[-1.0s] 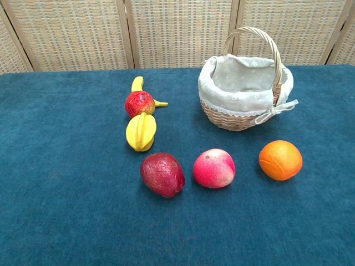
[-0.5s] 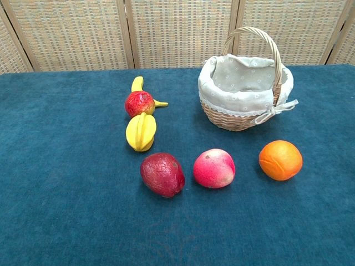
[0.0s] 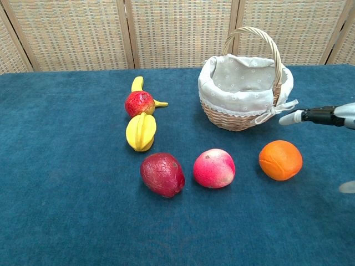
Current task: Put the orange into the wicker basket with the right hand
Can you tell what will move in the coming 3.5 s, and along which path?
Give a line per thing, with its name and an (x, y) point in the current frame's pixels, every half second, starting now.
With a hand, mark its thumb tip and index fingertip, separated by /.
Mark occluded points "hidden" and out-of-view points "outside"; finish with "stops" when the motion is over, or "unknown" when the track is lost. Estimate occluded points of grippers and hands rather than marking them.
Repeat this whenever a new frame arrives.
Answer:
orange: (281, 160) (281, 160) (276, 152) (237, 79) (227, 67) (232, 79) (242, 91) (250, 93)
right robot hand: (340, 188)/(280, 121) (300, 181)/(257, 137) (282, 172)/(256, 140) (239, 98)/(217, 66) (228, 81)/(212, 49) (235, 79)/(214, 43) (236, 68)/(212, 25) outside

